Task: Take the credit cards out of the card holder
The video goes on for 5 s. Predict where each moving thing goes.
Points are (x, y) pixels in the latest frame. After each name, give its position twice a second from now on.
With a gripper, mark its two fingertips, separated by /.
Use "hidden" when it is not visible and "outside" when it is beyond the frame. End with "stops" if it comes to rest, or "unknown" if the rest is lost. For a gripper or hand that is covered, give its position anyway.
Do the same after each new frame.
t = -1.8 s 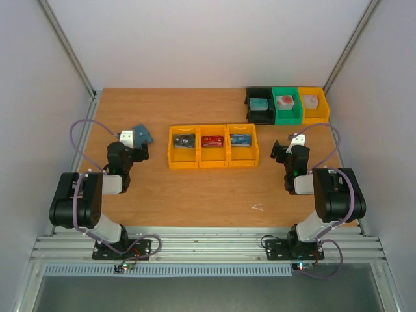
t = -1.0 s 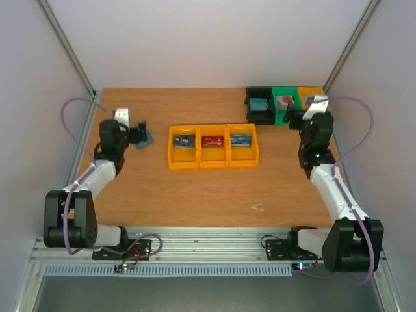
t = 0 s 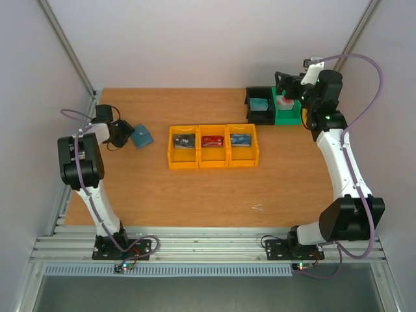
blue card holder: (140, 136) (146, 135) (156, 134) (166, 133) (175, 134) (182, 144) (187, 151) (183, 143) (175, 128) (171, 122) (172, 124)
robot's left gripper: (128, 139)/(135, 130) (137, 131)/(137, 131) (129, 110)/(129, 110) (153, 113)/(154, 114) (162, 126)/(162, 126) (162, 126)/(168, 139) (177, 144)/(179, 159) (182, 149)/(183, 151) (172, 131)/(173, 132) stops
robot's right gripper: (273, 78)/(299, 70) (262, 80)/(287, 69) (243, 90)/(263, 75) (201, 123)/(208, 94) (181, 139)/(181, 124) (184, 135)/(184, 132) (191, 146)/(190, 142) (193, 138)/(195, 121) (180, 131)/(188, 120) (170, 129)/(180, 118) (176, 125)/(176, 124)

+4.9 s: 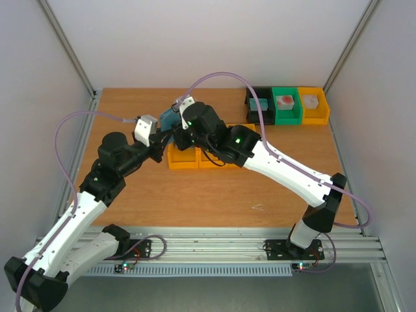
blue card holder: (171, 123) (177, 129) (185, 141) (188, 149) (190, 143) (189, 132) (187, 125) (185, 128) (182, 135) (177, 138) (173, 139)
robot's left gripper: (169, 129)/(171, 130) (174, 134)/(175, 135) (185, 147)/(186, 149) (188, 155)/(188, 158) (182, 134)/(190, 156) (170, 125)/(187, 142) (163, 122)/(184, 136) (160, 124)/(175, 133) (169, 130)/(178, 141) (176, 139)/(176, 139) (173, 137)/(173, 137)
robot's right gripper: (174, 126)/(177, 123) (197, 122)/(198, 121) (199, 145)/(203, 131) (200, 157)/(202, 139) (197, 152)/(197, 151) (196, 133)/(196, 132) (195, 131)/(196, 130) (203, 132)/(203, 131) (200, 142)/(200, 141) (195, 152)/(196, 138) (188, 161)/(192, 137)

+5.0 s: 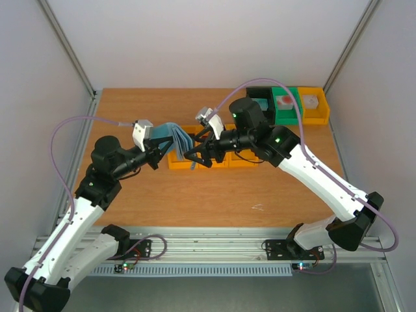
blue card holder: (173, 139) (172, 138) (174, 136) (178, 135) (183, 132) (181, 133) (184, 134) (184, 135) (183, 136) (186, 136) (190, 137)
robot's left gripper: (173, 137)/(173, 137) (173, 137)/(173, 137) (174, 138)/(174, 138) (175, 139)/(175, 139) (171, 134)/(182, 149) (170, 130)/(183, 148) (167, 134)/(179, 150) (165, 134)/(174, 144) stops
robot's right gripper: (187, 161)/(191, 138) (180, 156)/(186, 134) (182, 148)/(189, 133) (184, 144)/(185, 141) (188, 140)/(189, 138) (185, 142)/(186, 139) (191, 140)/(192, 137) (192, 141)/(193, 139) (191, 145)/(193, 140) (191, 154)/(199, 129) (190, 141)/(197, 125)

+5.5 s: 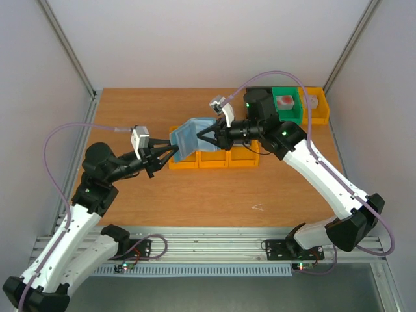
blue card holder: (194, 138) (192, 141) (195, 138) (195, 132) (188, 131) (185, 129) (186, 130) (188, 131) (191, 140) (193, 142) (199, 135)
robot's left gripper: (174, 142)/(177, 147) (171, 138)/(174, 144) (171, 135)/(180, 148) (175, 136)/(185, 149) (174, 124)/(194, 137) (175, 125)/(194, 138) (182, 131)/(186, 134) (181, 134)/(182, 134) (183, 140)/(183, 140) (188, 146)/(188, 146) (177, 134)/(185, 143)
robot's right gripper: (197, 137)/(198, 135) (198, 141)/(199, 139) (197, 137)/(198, 135) (198, 134)/(199, 132) (191, 132)/(192, 130) (187, 130)/(188, 129) (187, 131)/(188, 129) (198, 140)/(206, 123) (202, 150)/(210, 126) (202, 144)/(202, 142) (217, 133)/(219, 131)

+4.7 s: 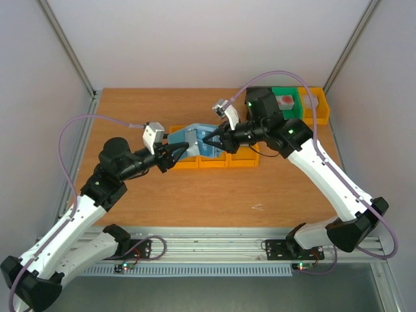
blue card holder: (194, 141) (201, 132) (193, 135) (185, 139) (182, 138) (188, 133) (190, 130) (191, 128) (190, 127) stops
robot's left gripper: (180, 136)/(188, 144) (183, 140)/(189, 148) (186, 139)/(190, 143) (174, 136)/(179, 138) (163, 133)/(172, 137) (169, 138)/(181, 145) (193, 143)/(197, 150) (194, 130)/(198, 133) (180, 129)/(188, 133) (178, 123)/(199, 139) (160, 114)/(186, 126)
robot's right gripper: (204, 141)/(205, 139) (209, 134)/(211, 132) (185, 143)/(187, 141) (185, 143)/(186, 141) (188, 142)/(189, 139) (195, 134)/(197, 132) (198, 130)/(200, 129) (198, 129)/(200, 127) (198, 131)/(200, 129) (196, 126)/(198, 125) (194, 128)/(196, 126)

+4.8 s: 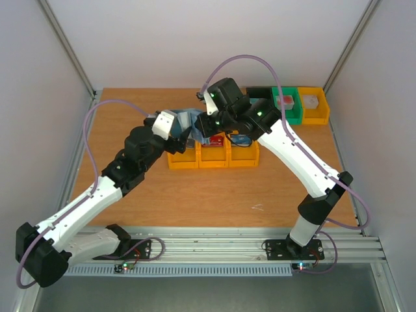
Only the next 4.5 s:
blue card holder: (188, 126) (188, 127) (202, 136) (201, 136) (199, 136) (197, 136) (192, 136) (190, 135) (188, 131) (182, 127)
robot's left gripper: (165, 116)/(190, 128) (141, 120)/(168, 127) (154, 125)/(175, 135) (192, 134)/(196, 137) (197, 137)/(200, 140) (199, 134)/(202, 137) (185, 134)/(189, 137) (187, 135)/(191, 141) (187, 131)/(189, 139) (182, 125)/(185, 137)
robot's right gripper: (195, 127)/(197, 125) (196, 127)/(198, 126) (208, 135)/(210, 134) (201, 139)/(203, 137) (200, 137)/(202, 136) (198, 137)/(200, 136) (195, 137)/(197, 136) (197, 139)/(198, 136) (196, 135)/(197, 132) (194, 128)/(194, 125)

